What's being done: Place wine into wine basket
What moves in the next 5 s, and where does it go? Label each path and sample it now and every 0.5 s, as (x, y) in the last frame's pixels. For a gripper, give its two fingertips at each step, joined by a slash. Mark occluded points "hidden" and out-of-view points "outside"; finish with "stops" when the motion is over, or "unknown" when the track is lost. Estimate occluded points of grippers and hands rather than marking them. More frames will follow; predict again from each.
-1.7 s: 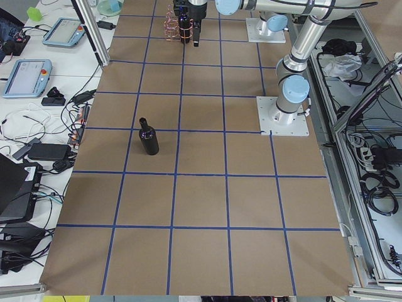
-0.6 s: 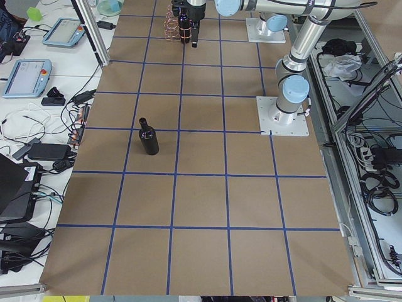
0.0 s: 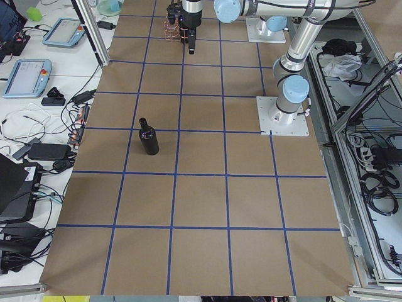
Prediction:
dark wine bottle: (149, 138) (149, 138) (149, 138) (149, 138) (149, 138) (149, 138) (149, 138) (149, 138) (149, 138) (150, 136) (156, 126)
robot's left gripper: (192, 54)/(192, 41) (186, 69)/(184, 55) (165, 100)/(165, 84) (144, 128)/(147, 111) (140, 132)/(144, 115) (143, 135)/(146, 120) (144, 133)/(146, 126) (143, 131)/(146, 123) (141, 129)/(144, 120) (143, 126)/(145, 120) (147, 119)/(148, 114)

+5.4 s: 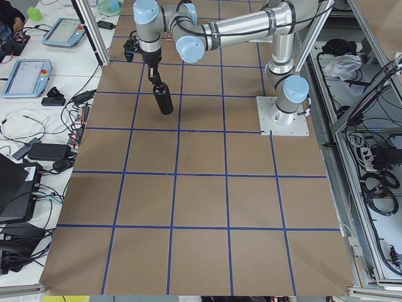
dark wine bottle: (163, 96) (178, 71) (187, 63) (192, 62) (195, 63) (197, 64) stops
robot's left gripper: (154, 88)/(154, 82) (171, 57)/(171, 52) (183, 49)/(183, 44) (190, 49)/(190, 45) (191, 51)/(192, 46) (193, 53)/(193, 47) (189, 49)/(189, 37) (173, 58)/(173, 45) (168, 85)/(167, 70) (170, 93)/(168, 78) (170, 93)/(168, 78)
robot's right gripper: outside outside outside outside outside outside outside outside (195, 9)/outside (198, 33)/(199, 23) (197, 43)/(199, 32)

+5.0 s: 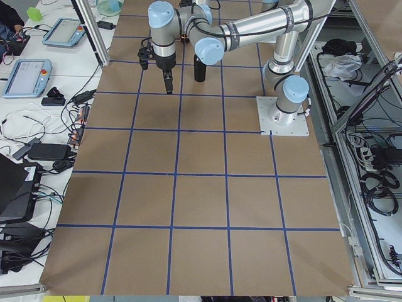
robot's left gripper: (170, 93)/(168, 78) (170, 94)/(168, 79) (171, 95)/(168, 80) (171, 96)/(169, 81) (172, 97)/(170, 82) (172, 97)/(170, 82) (171, 89)/(169, 74) (174, 70)/(172, 57) (176, 65)/(175, 52) stops
robot's right gripper: (197, 43)/(199, 33) (198, 49)/(200, 38) (200, 52)/(201, 41) (200, 53)/(202, 44) (201, 52)/(202, 47) (201, 41)/(202, 38) (205, 0)/outside outside outside outside outside

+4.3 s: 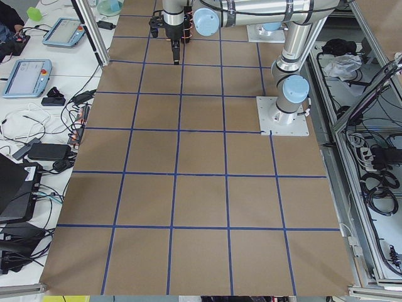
robot's left gripper: (177, 65)/(175, 52) (177, 64)/(176, 51) (176, 64)/(175, 51) (176, 64)/(175, 51) (176, 64)/(175, 51) (176, 64)/(175, 51) (178, 59)/(177, 46) (182, 54)/(181, 41) stops

